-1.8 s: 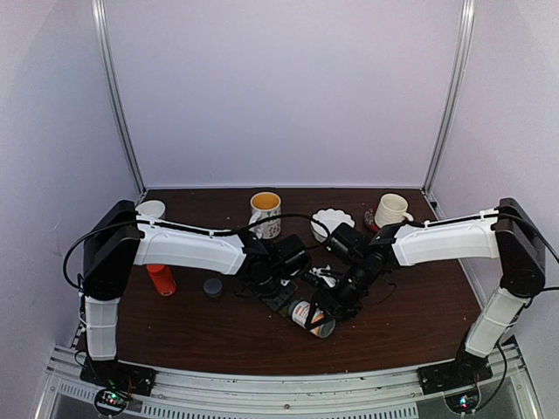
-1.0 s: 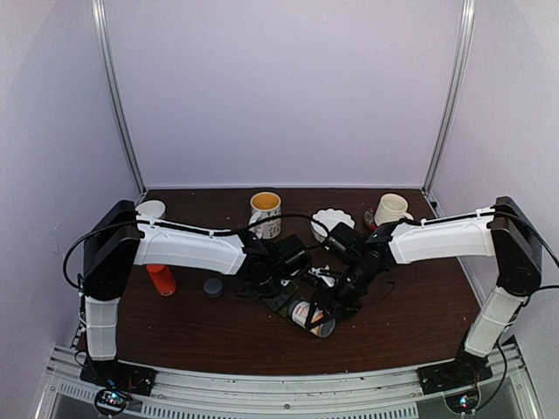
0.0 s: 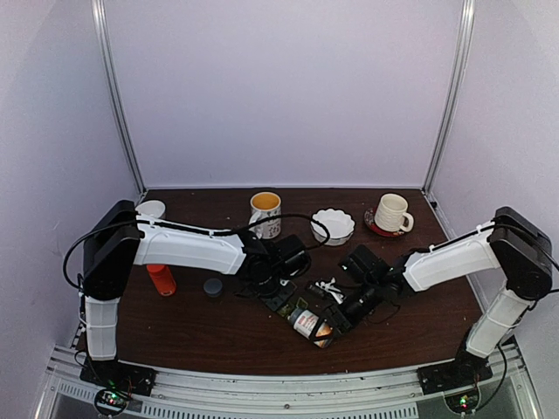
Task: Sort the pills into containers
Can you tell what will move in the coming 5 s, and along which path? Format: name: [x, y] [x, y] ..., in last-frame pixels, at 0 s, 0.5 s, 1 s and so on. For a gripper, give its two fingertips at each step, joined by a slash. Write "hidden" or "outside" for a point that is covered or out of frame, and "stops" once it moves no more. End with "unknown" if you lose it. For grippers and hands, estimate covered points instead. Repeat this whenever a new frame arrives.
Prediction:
grey pill bottle with white and orange label: [312, 326] [317, 318] [335, 294] [376, 243] [373, 238] [373, 235] [366, 237] [362, 237] [360, 239] stops
robot's left gripper: [275, 299]/[275, 299] [279, 301]/[279, 301] [279, 302]/[280, 303] [278, 301]/[280, 303] [274, 298]/[283, 305] [248, 272]/[269, 287] [193, 274]/[223, 288] [201, 279]/[226, 289] [206, 284]/[226, 292] stops
robot's right gripper: [312, 339]/[320, 335] [316, 333]/[323, 325] [330, 311]/[337, 296] [363, 257]/[377, 245] [360, 254]/[375, 241] [360, 251]/[375, 238] [353, 252]/[368, 238] [350, 254]/[364, 239] [348, 254]/[362, 240] stops

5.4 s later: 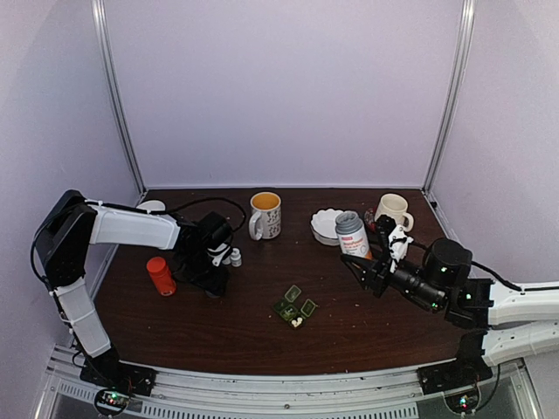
grey pill bottle with white and orange label: [354, 240] [339, 249] [306, 264] [291, 262] [287, 266] [282, 269] [281, 269] [281, 277] [276, 283] [276, 264] [280, 251]
grey bottle cap: [214, 288] [227, 267] [247, 245] [256, 246] [260, 251] [263, 256] [263, 261] [261, 265] [253, 266] [256, 248] [261, 237]
robot's left gripper: [207, 285]/[222, 292] [220, 263]/[235, 267] [244, 242]/[254, 242] [256, 243]/[260, 240] [261, 251]/[262, 250] [262, 257]/[267, 256] [262, 262]/[268, 260] [261, 265]/[264, 272] [257, 260]/[250, 282] [240, 249]/[238, 293] [224, 231]/[231, 241]
robot's right gripper: [342, 257]/[356, 242] [330, 267]/[341, 250] [300, 286]/[308, 265] [287, 281]/[296, 261] [284, 283]/[293, 262] [284, 287]/[293, 266] [288, 285]/[297, 263] [283, 298]/[288, 278] [279, 302]/[277, 291] [274, 282]/[274, 268] [284, 274]/[290, 253]

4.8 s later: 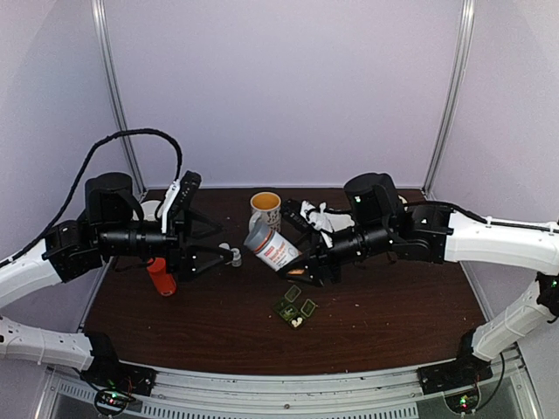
grey pill bottle with white and orange label: [276, 252] [286, 250] [275, 257] [271, 259] [271, 265] [271, 276] [268, 272] [283, 254] [291, 245] [284, 253] [279, 259]
grey bottle cap: [258, 237] [265, 237] [254, 246] [250, 251] [249, 256] [248, 261] [245, 258] [262, 241] [271, 233] [264, 244] [259, 251]
robot's left gripper: [223, 228]/[232, 255] [232, 241]/[239, 235] [247, 243]/[255, 230] [250, 253]/[258, 243] [250, 253]/[256, 250] [250, 257]/[248, 275] [256, 252]/[247, 298] [252, 243]/[256, 252] [261, 252]/[271, 240] [262, 253]/[272, 241] [261, 248]/[270, 236]
robot's right gripper: [279, 275]/[283, 257] [286, 271]/[293, 248] [279, 273]/[286, 249] [277, 274]/[284, 250] [276, 279]/[281, 255] [275, 295]/[272, 280] [274, 291]/[272, 277] [290, 260]/[298, 239] [293, 258]/[302, 235] [289, 268]/[297, 243] [287, 273]/[293, 249]

